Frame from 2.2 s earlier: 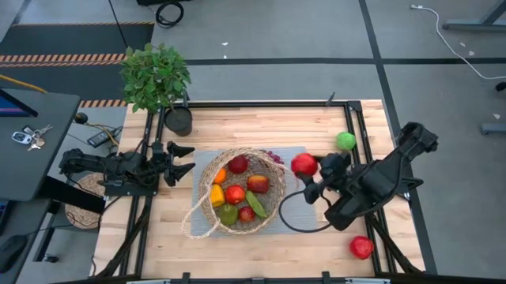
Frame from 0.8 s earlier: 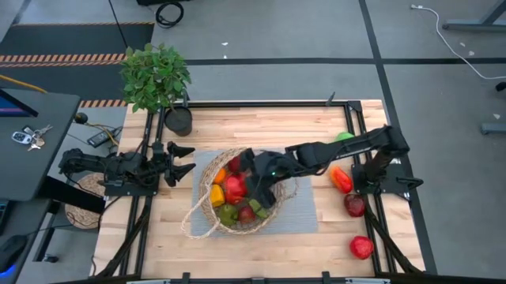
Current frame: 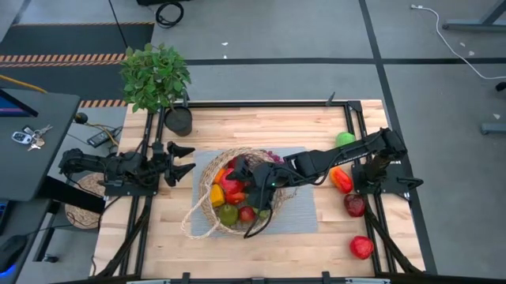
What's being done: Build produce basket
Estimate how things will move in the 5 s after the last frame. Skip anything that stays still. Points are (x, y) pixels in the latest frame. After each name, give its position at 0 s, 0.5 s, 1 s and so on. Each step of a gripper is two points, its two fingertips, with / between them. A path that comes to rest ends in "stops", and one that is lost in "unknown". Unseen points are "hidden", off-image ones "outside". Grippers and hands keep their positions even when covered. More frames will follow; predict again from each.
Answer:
red pomegranate: (232, 182) (228, 179) (229, 183) (233, 192) (235, 195) (248, 191) (254, 192) stops
robot's right gripper: (239, 191)/(226, 179) (228, 192)/(228, 169) (225, 183)/(232, 165) (228, 205)/(232, 187) (232, 208)/(231, 189) (229, 201)/(229, 178) (266, 158)/(277, 135) (303, 151)/(317, 133) (319, 160)/(333, 148) (329, 177)/(343, 165) (330, 183)/(343, 170)

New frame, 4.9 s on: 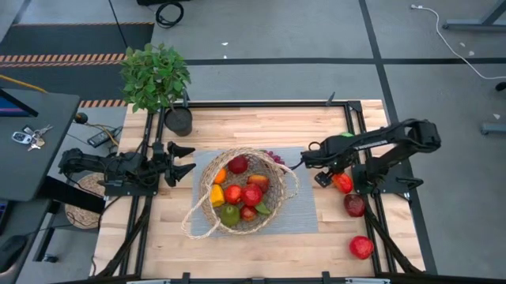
red-orange mango: (341, 179) (341, 180) (328, 172) (302, 167) (272, 165) (249, 169) (242, 184) (234, 194) (231, 196) (230, 191) (229, 191)
robot's right gripper: (330, 181)/(343, 169) (331, 185)/(342, 173) (322, 179)/(331, 170) (293, 144)/(303, 136) (265, 145)/(268, 130) (244, 179)/(243, 161) (241, 191)/(239, 172) (230, 206)/(227, 186) (230, 209)/(223, 193) (233, 203)/(223, 193) (232, 204)/(222, 191)

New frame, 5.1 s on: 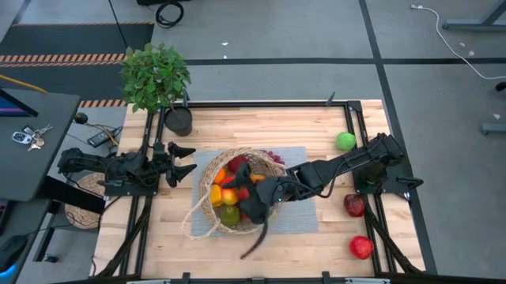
red pomegranate: (250, 195) (250, 195) (251, 196) (251, 196) (251, 196) (251, 195) (251, 195) hidden hidden (267, 195) (267, 195)
red-orange mango: (229, 191) (229, 189) (229, 187) (235, 176) (233, 175) (229, 181) (234, 188) (237, 195) (240, 198) stops
robot's right gripper: (230, 203)/(223, 187) (224, 195)/(227, 176) (222, 206)/(223, 187) (230, 180)/(240, 162) (222, 180)/(234, 165) (219, 182)/(230, 167) (228, 195)/(235, 179) (231, 199)/(237, 181) (228, 196)/(237, 173) (250, 228)/(253, 200) (281, 231)/(286, 206)

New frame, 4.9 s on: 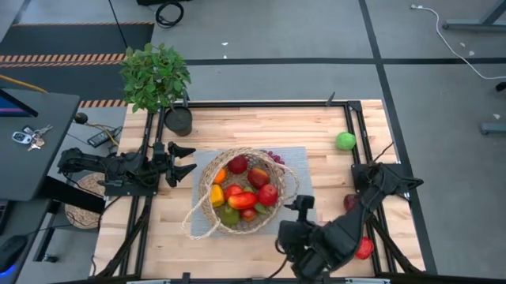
bright green apple: (345, 141) (345, 141) (345, 141) (345, 141) (345, 141) (345, 141) (345, 141) (344, 141) (335, 141) (317, 141) (306, 139)
robot's right gripper: (280, 230)/(284, 205) (288, 236)/(294, 212) (314, 221)/(324, 199) (324, 191)/(334, 173) (322, 162)/(336, 147) (324, 153)/(338, 142) (331, 146)/(346, 136) (341, 147)/(357, 138) (335, 150)/(348, 140) (320, 151)/(328, 137) (307, 146)/(315, 131)

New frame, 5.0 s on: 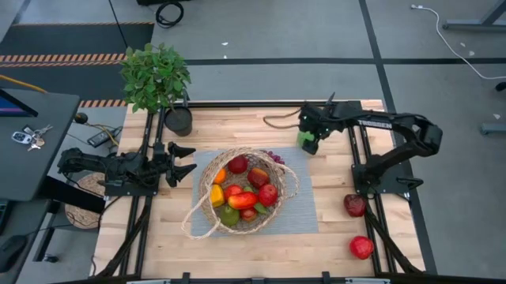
bright green apple: (306, 139) (309, 141) (312, 143) (315, 144) (305, 135) (284, 143) (259, 166) (242, 179) (237, 183) stops
robot's right gripper: (307, 146)/(315, 131) (297, 132)/(310, 122) (306, 142)/(320, 134) (306, 143)/(318, 135) (284, 128)/(295, 119) (279, 140)/(277, 124) (243, 172)/(244, 150) (223, 192)/(226, 167) (223, 196)/(220, 181) (224, 194)/(219, 186) (225, 195)/(225, 175)

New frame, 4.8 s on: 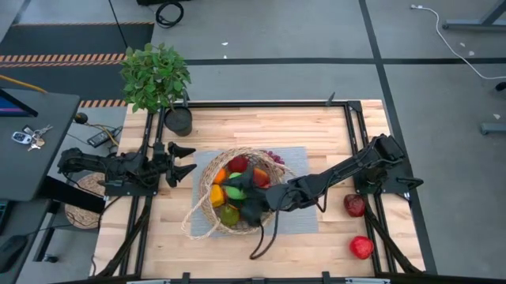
bright green apple: (236, 186) (239, 185) (238, 184) (240, 178) stops
robot's right gripper: (224, 198)/(221, 181) (224, 195)/(226, 173) (223, 197)/(226, 176) (225, 191)/(231, 168) (253, 212)/(255, 186) (304, 240)/(307, 219) (339, 216)/(355, 202) (345, 212)/(363, 200) (347, 210)/(367, 201) (348, 210)/(365, 202) (322, 221)/(336, 210)

